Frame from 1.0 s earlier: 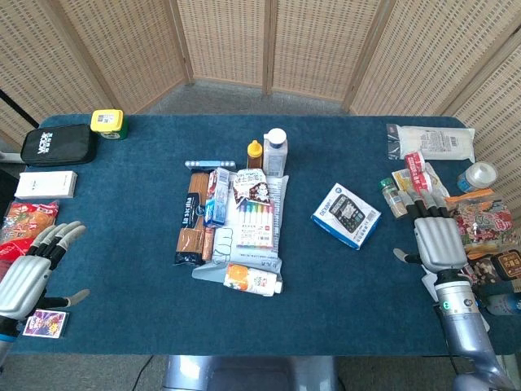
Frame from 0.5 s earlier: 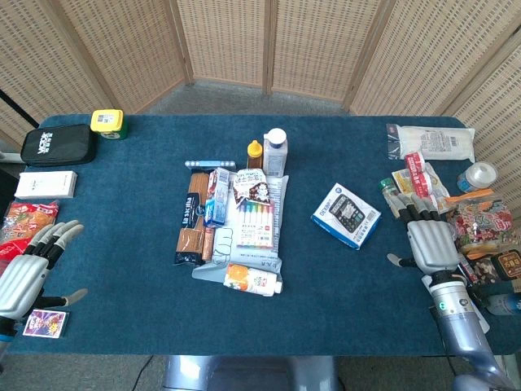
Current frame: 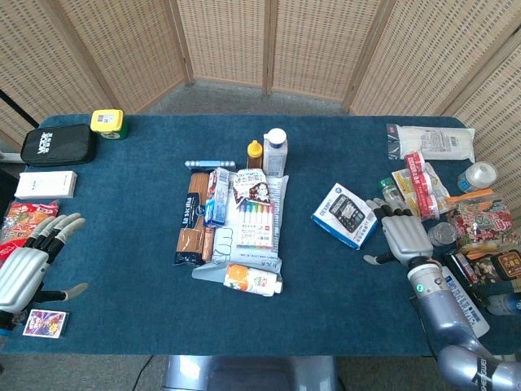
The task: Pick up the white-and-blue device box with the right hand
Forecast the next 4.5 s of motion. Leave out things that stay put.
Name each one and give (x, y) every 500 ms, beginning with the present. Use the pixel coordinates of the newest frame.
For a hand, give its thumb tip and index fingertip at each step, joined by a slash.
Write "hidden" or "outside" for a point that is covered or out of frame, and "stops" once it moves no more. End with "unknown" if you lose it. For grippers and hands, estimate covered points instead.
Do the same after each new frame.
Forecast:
white-and-blue device box: (346, 216) (346, 216) (346, 216) (346, 216) (347, 215) (348, 211) (349, 210) (350, 211) (346, 201) (340, 187)
left robot hand: (87, 285)/(85, 220) (81, 287)/(77, 221) (82, 286)/(78, 221) (82, 285)/(78, 220) (81, 286)/(77, 221) (78, 287)/(74, 222) (76, 288)/(71, 223) (77, 288)/(71, 223) (76, 290)/(70, 225) (76, 293)/(69, 227)
right robot hand: (364, 257)/(366, 201) (337, 247)/(340, 196) (331, 241)/(337, 192) (329, 235)/(337, 188) (330, 232)/(340, 186) (331, 229)/(342, 182) (333, 227)/(343, 180) (338, 228)/(343, 180) (334, 222)/(337, 166) (330, 213)/(331, 148)

